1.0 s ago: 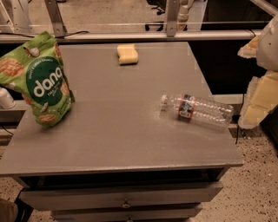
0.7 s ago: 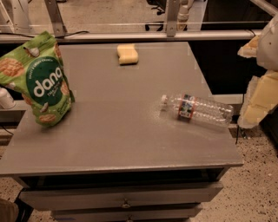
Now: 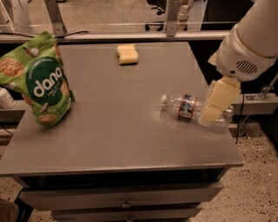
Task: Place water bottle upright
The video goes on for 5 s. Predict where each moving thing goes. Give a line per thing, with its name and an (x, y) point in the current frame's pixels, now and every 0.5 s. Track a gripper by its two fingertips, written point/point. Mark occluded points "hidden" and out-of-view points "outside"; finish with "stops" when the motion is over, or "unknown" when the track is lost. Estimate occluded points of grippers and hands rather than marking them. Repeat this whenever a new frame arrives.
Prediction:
clear plastic water bottle: (198, 110) (198, 110) (198, 110) (197, 111) (195, 109) (183, 94) (172, 85) (163, 79) (153, 73) (137, 62) (115, 53)
robot gripper: (203, 123)/(209, 61) (183, 126)/(194, 70) (175, 131)/(186, 81) (171, 124)/(179, 94) (167, 117)/(173, 95) (154, 97)/(161, 78) (146, 84)/(151, 66) (138, 75)/(143, 57) (131, 67)/(135, 49) (118, 54)/(123, 37) (98, 43)/(106, 27)

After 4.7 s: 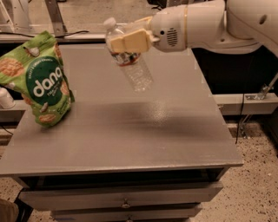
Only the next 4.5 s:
clear plastic water bottle: (128, 55) (108, 52) (96, 60) (94, 74) (94, 78) stops
robot gripper: (110, 46)/(117, 29) (92, 41)/(101, 26) (81, 51)/(93, 36) (79, 63)/(91, 48) (79, 68)/(93, 54) (79, 69)/(96, 55) (80, 70)/(99, 57) (91, 78)/(118, 58) (102, 86)/(137, 59) (109, 91)/(150, 59)

